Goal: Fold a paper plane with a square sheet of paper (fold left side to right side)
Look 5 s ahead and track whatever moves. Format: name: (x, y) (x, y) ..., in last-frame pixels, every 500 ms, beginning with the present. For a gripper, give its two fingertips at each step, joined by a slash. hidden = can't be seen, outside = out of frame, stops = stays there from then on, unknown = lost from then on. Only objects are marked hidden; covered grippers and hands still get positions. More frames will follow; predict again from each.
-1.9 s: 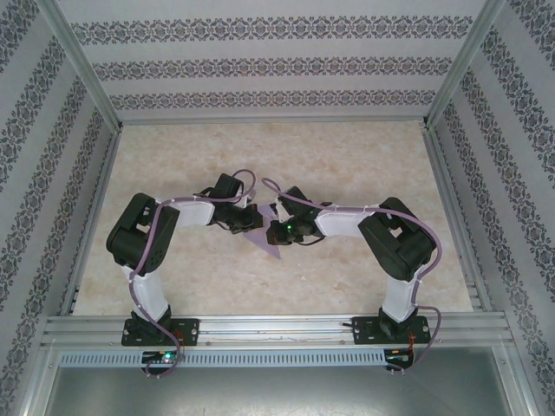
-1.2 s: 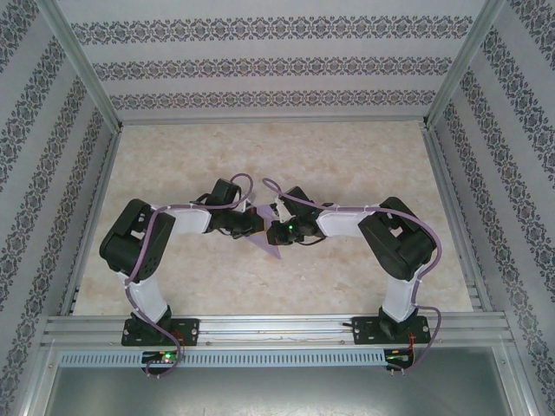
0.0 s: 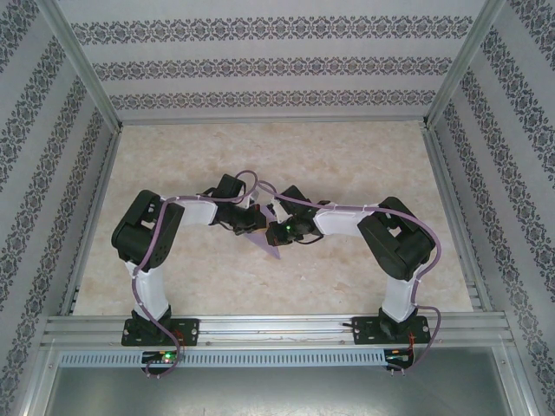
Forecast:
robot's left gripper: (266, 227)/(266, 227) (262, 218)/(262, 218) (256, 209)/(256, 209) (238, 196)/(238, 196) (261, 220)/(261, 220) (264, 227)/(264, 227) stops

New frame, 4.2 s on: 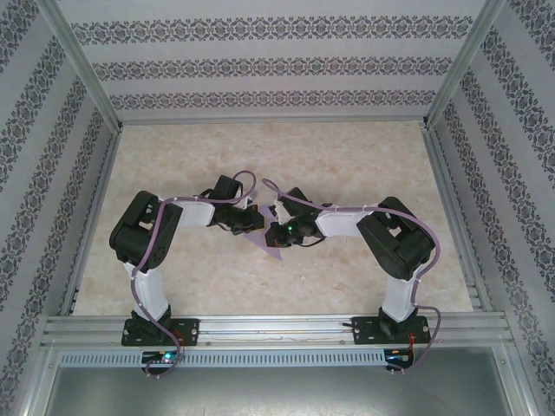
purple folded paper: (261, 227) (261, 227) (261, 227) (261, 227) (261, 227) (261, 227) (261, 227) (261, 227) (264, 215) (268, 199) (269, 191)
robot's left gripper: (264, 227)/(264, 227) (264, 227)/(264, 227) (264, 227)/(264, 227) (265, 226)/(265, 226) (265, 226)/(265, 226) (265, 226)/(265, 226) (265, 223)/(267, 222) (244, 194)/(251, 194) (217, 194)/(228, 194) (223, 180)/(240, 185) (253, 172)/(257, 180)
robot's right gripper: (267, 245)/(267, 245) (271, 248)/(271, 248) (273, 251)/(273, 251) (273, 254)/(273, 254) (273, 255)/(273, 255) (281, 264)/(281, 264) (284, 239)/(292, 239) (272, 228)/(281, 228) (269, 229)/(269, 229) (286, 199)/(286, 199) (297, 186)/(297, 186)

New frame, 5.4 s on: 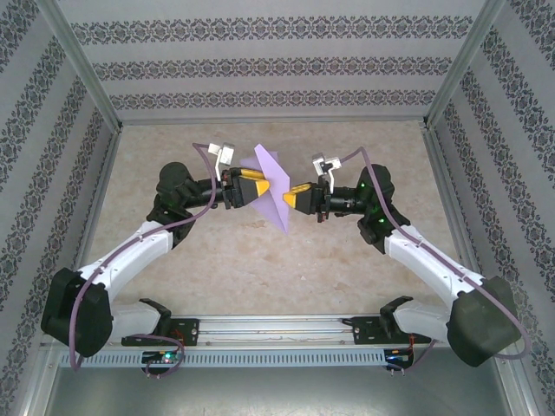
purple folded paper: (270, 184) (270, 182) (273, 181) (274, 180) (274, 180) (274, 180) (270, 184) (277, 195) (286, 208) (293, 216) (294, 218)
robot's left gripper: (267, 177)/(269, 184) (270, 179)/(270, 181) (269, 178)/(269, 178) (270, 177)/(270, 177) (271, 178)/(271, 178) (271, 178)/(272, 179) (258, 175)/(262, 179) (219, 177)/(235, 184) (176, 186)/(200, 186) (175, 192)/(200, 190) (185, 193)/(210, 192)
robot's right gripper: (284, 197)/(284, 197) (282, 197)/(282, 196) (296, 195)/(298, 188) (287, 209)/(294, 200) (278, 202)/(283, 195) (280, 195)/(282, 192) (283, 194)/(283, 194) (281, 201)/(281, 201) (288, 207)/(288, 207) (288, 226)/(292, 222) (281, 226)/(296, 214)

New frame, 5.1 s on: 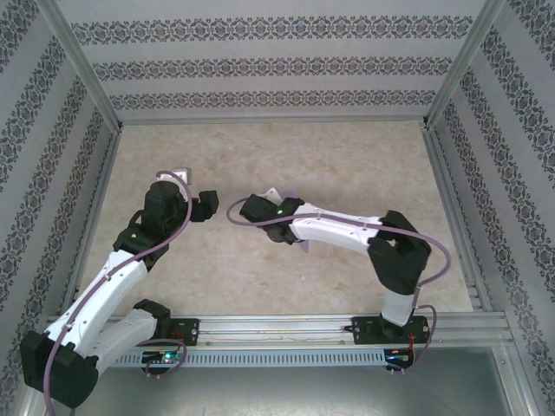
purple folded paper: (294, 218) (294, 218) (294, 218) (293, 218) (292, 218) (288, 217) (287, 226) (284, 232) (286, 239) (288, 237) (289, 235)
robot's left gripper: (188, 194)/(212, 193) (225, 208)/(239, 206) (268, 220)/(279, 216) (281, 214)/(287, 210) (285, 209)/(285, 209) (281, 208)/(281, 208) (279, 217)/(279, 217) (277, 222)/(277, 222) (266, 225)/(272, 226) (244, 214)/(256, 219) (274, 251)/(284, 261)
robot's right gripper: (282, 223)/(300, 210) (312, 215)/(342, 216) (343, 209)/(365, 222) (342, 210)/(362, 224) (335, 217)/(355, 229) (303, 221)/(316, 226) (288, 214)/(293, 215) (287, 208)/(289, 208) (291, 214)/(291, 214) (297, 216)/(297, 216) (302, 217)/(302, 217)

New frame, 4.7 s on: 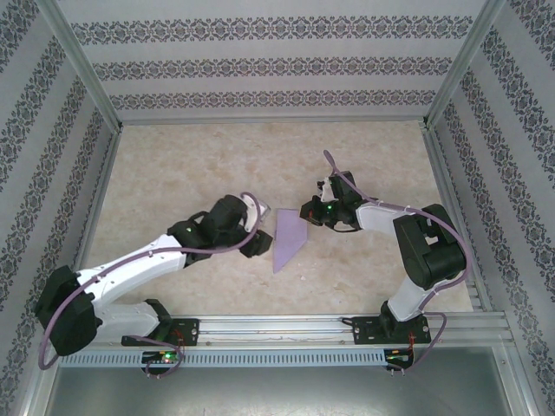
purple folded paper: (289, 235) (290, 235) (291, 236) (292, 236) (294, 236) (296, 236) (299, 234) (304, 232) stops
robot's left gripper: (259, 231)/(269, 239) (284, 253)/(294, 264) (289, 250)/(299, 261) (287, 250)/(291, 255) (287, 252)/(287, 252) (290, 253)/(290, 253) (302, 249)/(302, 249) (302, 246)/(302, 246) stops
robot's right gripper: (300, 215)/(300, 215) (302, 217)/(302, 217) (302, 217)/(302, 217) (302, 217)/(302, 217) (306, 215)/(309, 217) (332, 207)/(343, 213) (327, 222)/(337, 227) (317, 223)/(325, 228) (310, 226)/(317, 231) (306, 225)/(313, 230) (304, 225)/(310, 230)

